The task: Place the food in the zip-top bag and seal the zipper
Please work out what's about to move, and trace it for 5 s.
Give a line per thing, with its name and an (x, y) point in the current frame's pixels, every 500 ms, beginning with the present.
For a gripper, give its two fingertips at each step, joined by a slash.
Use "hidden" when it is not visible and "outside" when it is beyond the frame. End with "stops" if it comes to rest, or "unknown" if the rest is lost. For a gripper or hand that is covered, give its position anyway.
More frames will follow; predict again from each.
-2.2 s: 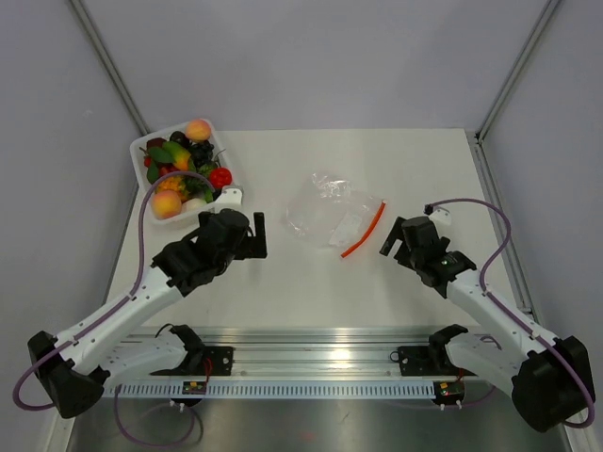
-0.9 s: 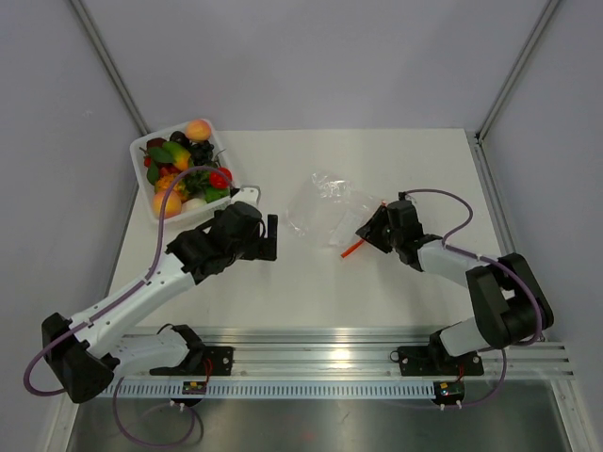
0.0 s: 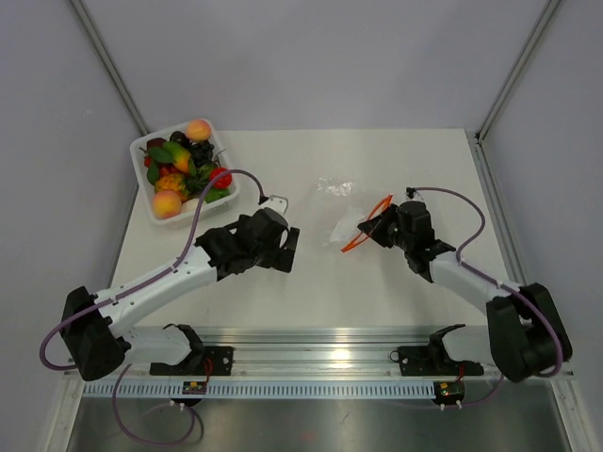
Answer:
clear zip-top bag with orange zipper: (344, 213) (348, 226) (340, 229) (336, 230) (338, 229) (341, 224) (343, 223) (343, 219) (335, 234) (327, 239) (328, 230)
robot's left gripper: (255, 249)/(288, 258) (304, 235)/(335, 249) (329, 244)/(358, 259) (329, 247)/(354, 260) (334, 252)/(334, 252) (328, 240)/(328, 240) (324, 239)/(324, 239) (306, 230)/(328, 236) (312, 229)/(330, 233) (319, 219)/(319, 219) (318, 223)/(318, 223)
robot's right gripper: (360, 226)/(360, 226) (358, 237)/(358, 237) (350, 239)/(350, 239) (348, 238)/(348, 238) (349, 229)/(364, 238) (355, 226)/(375, 238) (360, 230)/(360, 230) (352, 187)/(352, 187) (349, 213)/(349, 213) (344, 227)/(367, 228) (349, 238)/(349, 238)

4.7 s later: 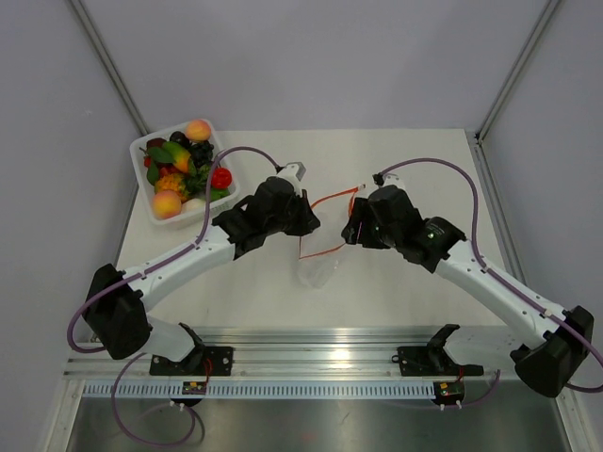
red tomato: (220, 178) (220, 178) (220, 178) hidden (220, 178) (220, 178) (219, 178) (233, 187) (280, 222) (301, 238) (319, 246)
robot's left gripper: (319, 222)/(319, 222) (307, 220)/(307, 220) (300, 230)/(319, 233) (252, 192)/(278, 191) (206, 184)/(230, 173) (201, 186)/(225, 170) (212, 183)/(228, 172) (210, 172)/(228, 161) (271, 220)/(290, 220) (293, 238)/(311, 238) (298, 231)/(324, 233)
robot's right gripper: (343, 233)/(363, 235) (359, 223)/(359, 223) (344, 216)/(344, 216) (332, 219)/(332, 219) (329, 223)/(329, 223) (329, 226)/(329, 226) (329, 229)/(329, 229) (327, 230)/(327, 230) (323, 228)/(323, 228) (315, 229)/(315, 229) (319, 231)/(319, 231)

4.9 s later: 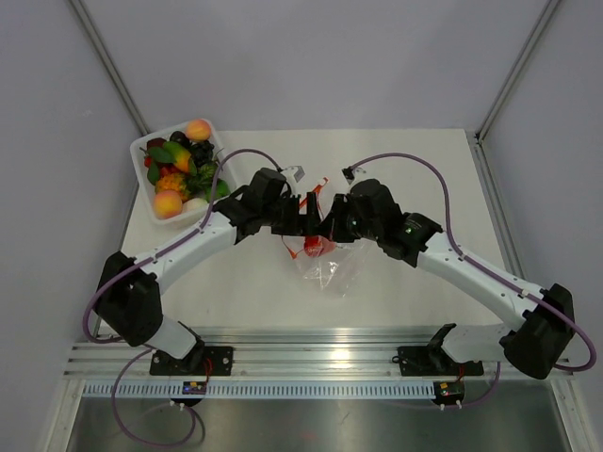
clear zip-top bag with orange zipper: (325, 243) (324, 245) (324, 249) (325, 254) (326, 256) (326, 256) (308, 243) (278, 221) (268, 218) (263, 223) (260, 226)
red tomato: (318, 245) (325, 254) (326, 261) (327, 264) (328, 266) (328, 266) (309, 253) (278, 230) (263, 225) (255, 230) (260, 237)
yellow-pink peach: (167, 204) (167, 204) (167, 204) (167, 204) (167, 205) (171, 198) (183, 190) (199, 187) (216, 190) (228, 196) (239, 210)
robot's left gripper: (300, 231)/(325, 232) (256, 218)/(284, 219) (164, 204)/(196, 190) (151, 205)/(181, 191) (155, 205)/(178, 195) (158, 200)/(179, 190) (172, 188)/(194, 179) (184, 188)/(206, 179) (200, 187)/(223, 180) (219, 194)/(239, 187) (221, 195)/(241, 188)
robot's right gripper: (318, 230)/(318, 230) (324, 231)/(324, 231) (320, 240)/(320, 240) (317, 241)/(318, 241) (317, 241)/(317, 241) (317, 241)/(317, 241) (311, 235)/(311, 235) (266, 198)/(266, 198) (247, 196)/(247, 196) (245, 206)/(245, 206) (239, 195)/(239, 195)

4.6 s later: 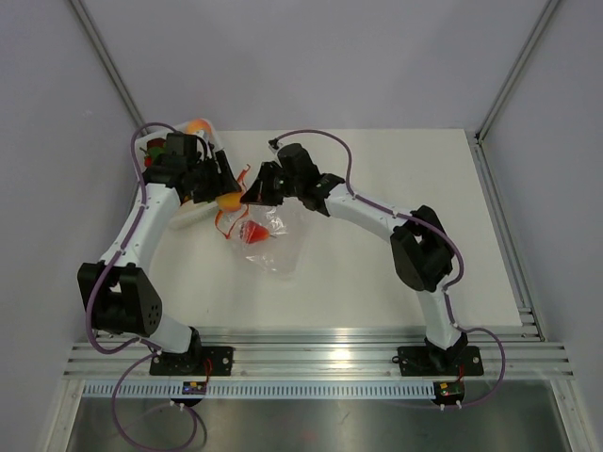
clear zip-top bag with orange zipper: (261, 225) (260, 226) (259, 228) (257, 212) (259, 208) (256, 206) (256, 203) (268, 194) (273, 195) (281, 218) (287, 220)
red tomato: (253, 232) (262, 239) (271, 246) (271, 227) (280, 221) (274, 227) (279, 230) (283, 222) (272, 217) (281, 228) (296, 229)
yellow-pink peach: (231, 198) (242, 215) (252, 231) (252, 218) (262, 224) (258, 227) (268, 231) (276, 226) (265, 231) (282, 246) (293, 246)
robot's left gripper: (219, 196)/(239, 189) (222, 195)/(243, 188) (221, 194)/(246, 187) (214, 205)/(237, 197) (225, 212)/(239, 207) (209, 196)/(237, 188) (230, 209)/(231, 208) (254, 204)/(254, 204) (265, 183)/(265, 183) (278, 223)/(278, 223) (279, 200)/(280, 200)
robot's right gripper: (243, 201)/(243, 201) (240, 195)/(240, 195) (244, 194)/(244, 194) (249, 186)/(249, 186) (252, 189)/(252, 189) (256, 187)/(256, 187) (261, 188)/(261, 188) (280, 182)/(280, 182) (295, 177)/(295, 177) (298, 208)/(298, 208) (302, 182)/(302, 182)

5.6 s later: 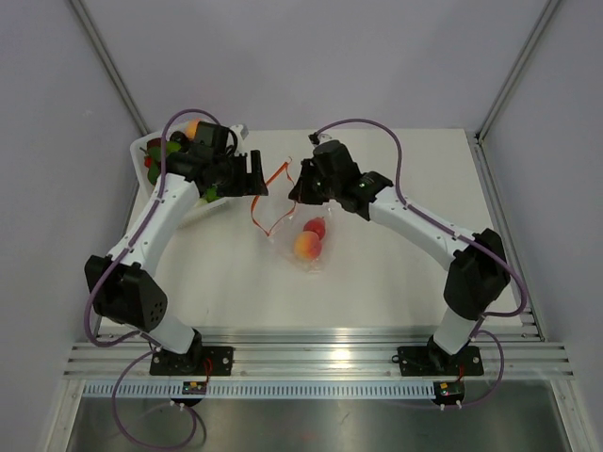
clear zip-top bag with orange zipper: (295, 221) (283, 215) (276, 215) stops
red tomato: (315, 229) (307, 224) (297, 222) stops
yellow-pink peach: (307, 245) (302, 242) (293, 240) stops
toy pineapple: hidden (182, 190) (182, 190) (182, 190) (182, 190) (183, 189) (183, 189) (185, 180) (185, 175) (182, 181) (181, 186)
robot's left gripper: (242, 193)/(266, 192) (178, 197)/(201, 184) (175, 195)/(195, 183) (190, 185)/(211, 181) (190, 185)/(202, 184) (192, 175)/(200, 175) (195, 177)/(195, 177) (189, 167)/(189, 167) (188, 158)/(188, 158) (161, 175)/(183, 156) (164, 168)/(192, 155)
robot's right gripper: (292, 196)/(292, 196) (275, 185)/(275, 185) (271, 192)/(271, 192) (271, 194)/(271, 194) stops

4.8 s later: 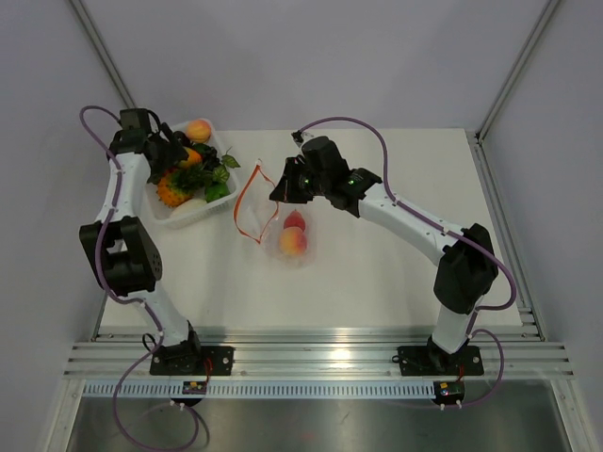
toy pineapple: (181, 186) (181, 186) (179, 186) (179, 185) (180, 183) (200, 168) (231, 173) (242, 184) (246, 194) (250, 205) (274, 217)
robot's left gripper: (162, 174)/(185, 158) (171, 192)/(204, 188) (177, 172)/(208, 177) (178, 173)/(205, 179) (187, 167)/(188, 167) (160, 138)/(160, 138) (216, 163)/(217, 163) (222, 172)/(222, 172) (225, 181)/(225, 181) (233, 189)/(233, 189) (255, 199)/(256, 199)

